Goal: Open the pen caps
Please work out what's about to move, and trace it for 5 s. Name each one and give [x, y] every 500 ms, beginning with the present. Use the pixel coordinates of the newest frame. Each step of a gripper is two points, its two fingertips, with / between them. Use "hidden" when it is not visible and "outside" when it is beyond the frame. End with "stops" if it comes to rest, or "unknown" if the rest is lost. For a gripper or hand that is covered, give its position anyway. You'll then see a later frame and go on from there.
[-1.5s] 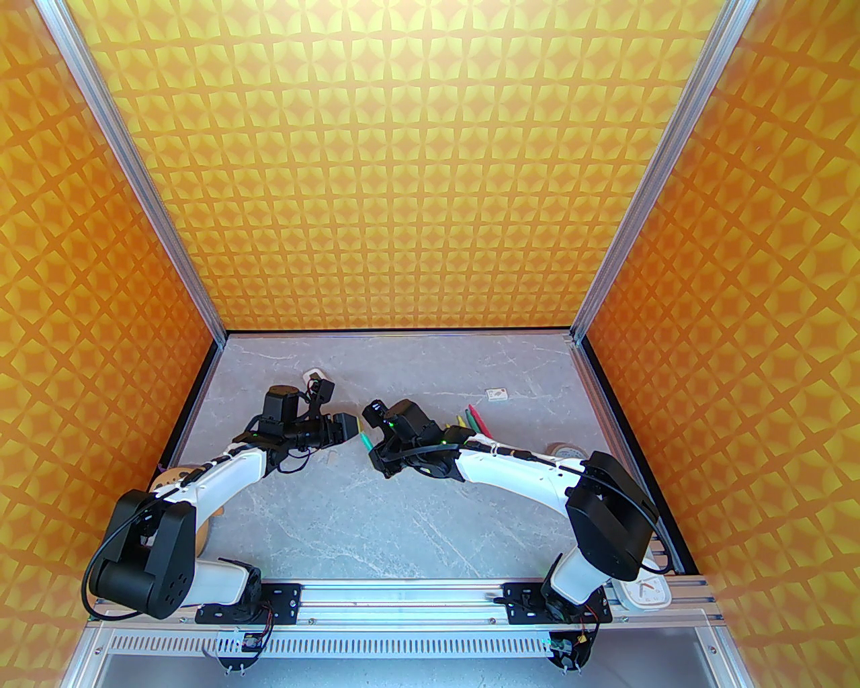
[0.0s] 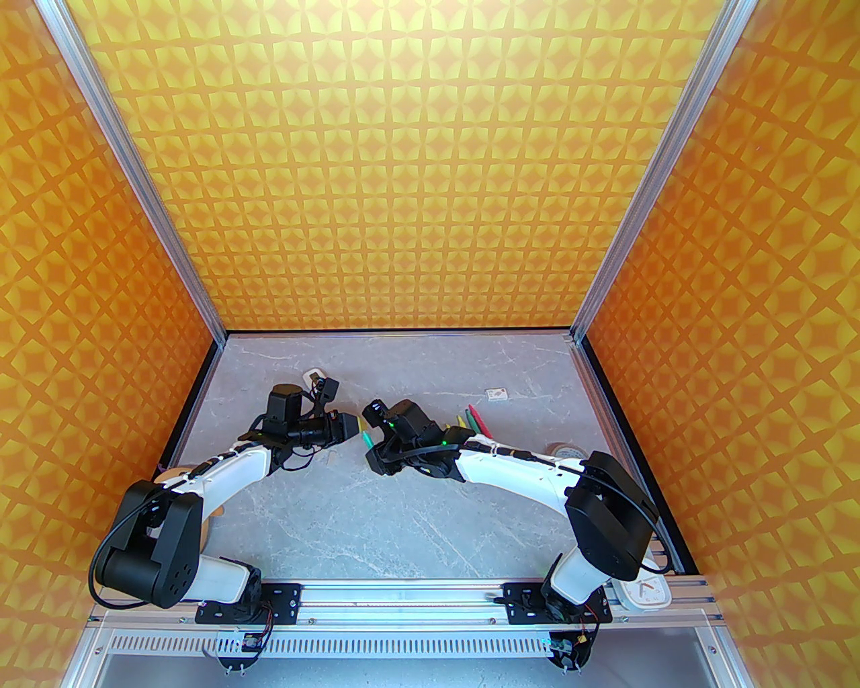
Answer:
green pen: [375, 453] [376, 452] [378, 452] [380, 453] [381, 456] [387, 467] [397, 481] [405, 466] [412, 457] stops
clear pen cap: [361, 429] [363, 428] [364, 427] [364, 427] [359, 424] [347, 417] [340, 410] [340, 424] hidden hidden hidden
left gripper: [360, 419]/[363, 426] [362, 420]/[365, 425] [364, 421]/[365, 425] [364, 421]/[365, 425] [358, 419]/[360, 423] [345, 411]/[348, 415] [338, 403]/[341, 407] [337, 418]/[340, 422] [337, 439]/[341, 443] [335, 454]/[340, 456] [334, 460]/[339, 461]
right gripper: [371, 454]/[378, 450] [372, 453]/[379, 449] [374, 453]/[381, 449] [376, 454]/[383, 450] [378, 458]/[384, 454] [386, 471]/[392, 466] [396, 484]/[401, 478] [402, 469]/[409, 465] [410, 462]/[416, 459] stops

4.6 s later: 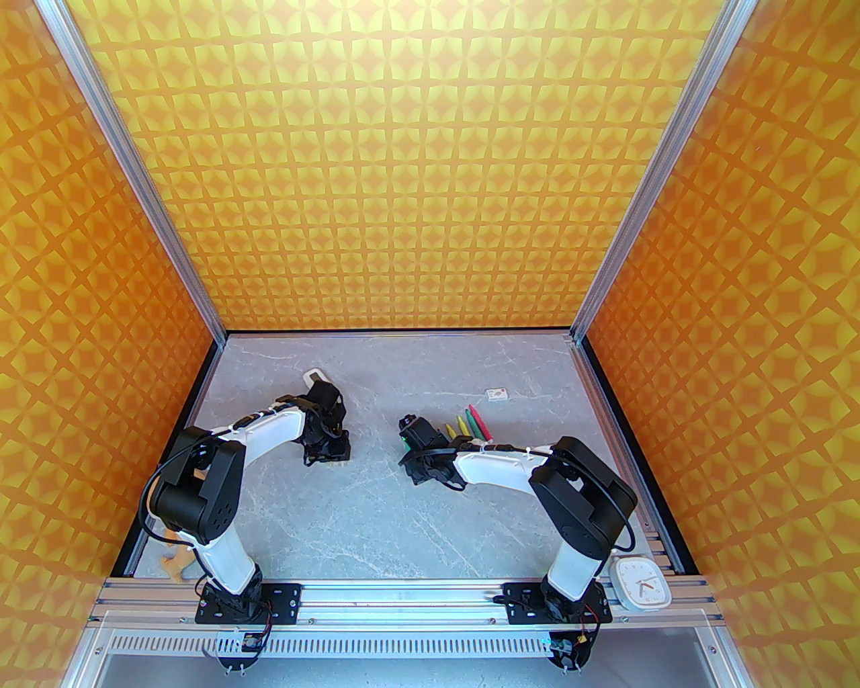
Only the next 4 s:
left gripper: [335, 457]/[340, 458] [333, 461]/[339, 462] [329, 458]/[342, 460] [321, 450]/[347, 453] [293, 434]/[322, 437] [255, 425]/[296, 425] [245, 421]/[296, 421] [241, 418]/[292, 415] [235, 415]/[286, 411]
right gripper: [414, 464]/[421, 461] [415, 465]/[422, 462] [411, 463]/[424, 457] [404, 457]/[427, 447] [433, 429]/[468, 415] [489, 417]/[535, 413] [496, 407]/[547, 407] [499, 413]/[550, 414] [499, 413]/[550, 414]

